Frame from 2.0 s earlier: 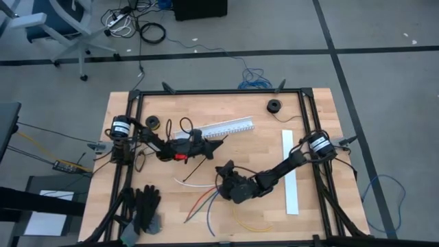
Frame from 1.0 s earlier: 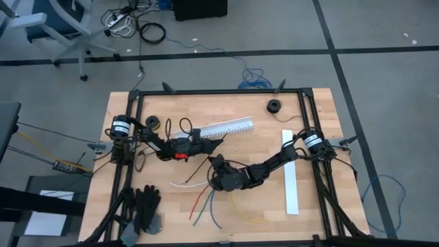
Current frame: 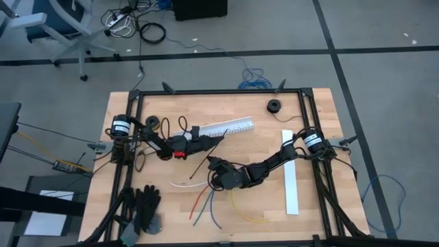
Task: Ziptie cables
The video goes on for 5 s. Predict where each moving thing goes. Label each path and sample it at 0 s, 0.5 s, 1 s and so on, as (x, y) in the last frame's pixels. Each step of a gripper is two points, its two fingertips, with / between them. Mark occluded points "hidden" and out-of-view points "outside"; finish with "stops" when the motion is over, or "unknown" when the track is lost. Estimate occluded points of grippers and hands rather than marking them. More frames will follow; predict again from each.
black zip tie: (209, 154) (209, 151) (209, 150) (215, 145) (222, 144) stops
robot's left gripper: (224, 137)/(224, 137) (223, 136)/(223, 136) (224, 136)/(224, 136) (226, 139)/(226, 139) (226, 136)/(226, 136) (210, 136)/(210, 136) (196, 139)/(196, 139) (196, 146)/(196, 146) (196, 151)/(196, 151) (194, 145)/(194, 145) (192, 139)/(192, 139)
robot's right gripper: (208, 157)/(207, 157) (206, 156)/(206, 155) (207, 153)/(207, 153) (207, 152)/(207, 152) (213, 149)/(213, 149) (213, 162)/(213, 162) (227, 158)/(227, 157) (245, 156)/(245, 156) (253, 144)/(253, 144) (251, 142)/(252, 140) (244, 144)/(245, 141)

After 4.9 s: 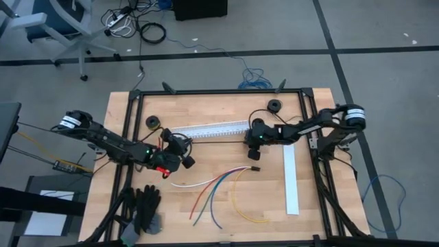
black zip tie: (222, 142) (220, 145) (218, 147) (219, 148) (219, 148) (219, 148) (219, 148) (217, 147) (215, 151) stops
robot's left gripper: (192, 139)/(192, 139) (191, 139)/(191, 139) (192, 134)/(192, 134) (198, 138)/(198, 138) (200, 142)/(200, 142) (199, 142)/(199, 142) (199, 142)/(200, 142) (200, 142)/(200, 142) (201, 143)/(201, 143) (205, 148)/(208, 152) (205, 149)/(208, 153)
robot's right gripper: (245, 143)/(246, 139) (241, 143)/(241, 143) (236, 140)/(236, 140) (239, 146)/(239, 145) (240, 152)/(241, 149) (239, 157)/(240, 153) (240, 155)/(240, 155) (234, 150)/(234, 150) (230, 147)/(230, 147) (232, 152)/(232, 151) (240, 159)/(241, 155)

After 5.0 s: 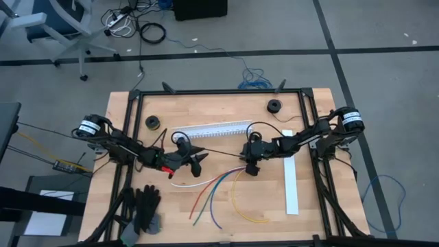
black zip tie: (216, 151) (215, 148) (210, 148) (207, 143) (201, 128) (202, 129) (202, 129) (203, 129) (203, 128) (203, 125) (204, 123)
robot's left gripper: (205, 149)/(208, 153) (205, 149)/(208, 153) (205, 150)/(208, 153) (207, 148)/(209, 151) (208, 144)/(210, 147) (200, 131)/(201, 132) (201, 126)/(201, 127) (201, 126)/(201, 127) (199, 121)/(199, 121) (199, 120)/(199, 120) (200, 117)/(200, 117)
robot's right gripper: (240, 159)/(241, 155) (240, 156)/(240, 156) (232, 150)/(232, 150) (229, 145)/(229, 145) (229, 140)/(229, 140) (229, 141)/(229, 141) (229, 140)/(229, 140) (227, 140)/(227, 140) (229, 141)/(229, 141) stops

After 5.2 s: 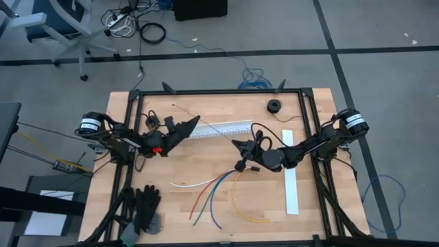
black zip tie: (205, 123) (206, 124) (204, 127) (204, 137) (206, 145) (208, 149) (208, 149) (210, 145) (211, 139) (212, 134) (212, 133)
robot's left gripper: (200, 117)/(200, 116) (200, 117)/(200, 117) (202, 119)/(202, 119) (203, 120)/(203, 120) (203, 121)/(203, 121) (204, 121)/(204, 121) (206, 125)/(206, 125) (206, 126)/(206, 126) stops
robot's right gripper: (232, 141)/(232, 141) (232, 143)/(232, 143) (232, 143)/(232, 143) (232, 144)/(232, 144) (223, 145)/(223, 144) (207, 152)/(207, 147) (204, 149)/(204, 148) (204, 141)/(204, 141) (207, 133)/(207, 133) (209, 128)/(209, 128) (210, 131)/(210, 131)

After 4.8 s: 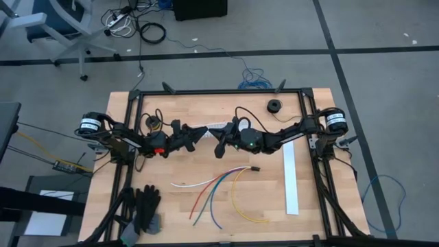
black zip tie: (212, 134) (212, 132) (212, 135) (211, 136) (211, 135) (211, 135) (211, 134) (211, 134) (212, 139) (208, 140) (208, 145)
robot's right gripper: (209, 130)/(209, 130) (210, 132)/(210, 132) (208, 135)/(208, 135) (208, 135)/(208, 135) (208, 134)/(208, 134) (208, 134)/(208, 134) (208, 133)/(208, 133) (209, 135)/(209, 135) (208, 139)/(208, 139) (207, 142)/(208, 138) (206, 146)/(208, 141)

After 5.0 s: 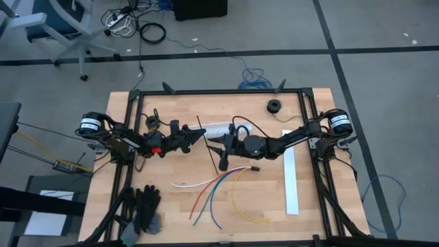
black zip tie: (208, 145) (207, 148) (208, 148) (210, 146) (212, 144) (212, 148) (211, 150) (210, 151) (209, 151) (208, 153) (207, 155)
robot's left gripper: (206, 130)/(206, 130) (207, 133)/(207, 133) (207, 134)/(207, 134) (210, 131)/(210, 131) (211, 127)/(211, 127) (212, 127)/(212, 127) (213, 136)/(213, 136) (213, 137)/(213, 137) (211, 137)/(211, 137) (211, 141)/(211, 141) (208, 142)/(208, 142)
robot's right gripper: (206, 146)/(208, 141) (212, 155)/(212, 151) (216, 155)/(215, 153) (214, 158)/(212, 158) (215, 156)/(213, 155) (214, 160)/(214, 160) (209, 166)/(209, 166) stops

